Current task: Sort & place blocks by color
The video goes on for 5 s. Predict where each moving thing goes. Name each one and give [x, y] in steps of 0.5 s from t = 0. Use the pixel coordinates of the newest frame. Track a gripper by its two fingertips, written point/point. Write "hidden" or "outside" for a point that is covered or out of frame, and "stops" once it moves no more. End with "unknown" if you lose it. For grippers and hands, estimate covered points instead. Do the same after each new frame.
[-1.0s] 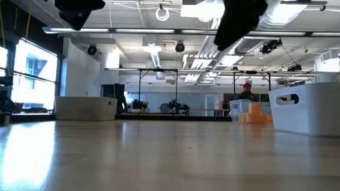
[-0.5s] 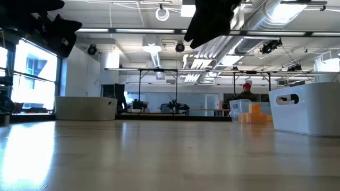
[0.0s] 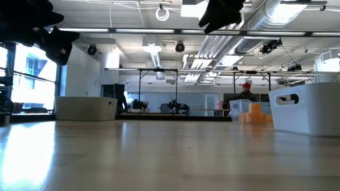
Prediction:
robot's left gripper: [78, 34]/[63, 18] [78, 34]/[64, 21] [83, 42]/[73, 33] [86, 45]/[77, 38] stops
robot's right gripper: [199, 27]/[204, 33] [230, 18]/[231, 28] [262, 21]/[257, 32] [278, 32]/[268, 43] [279, 44]/[268, 54] stops

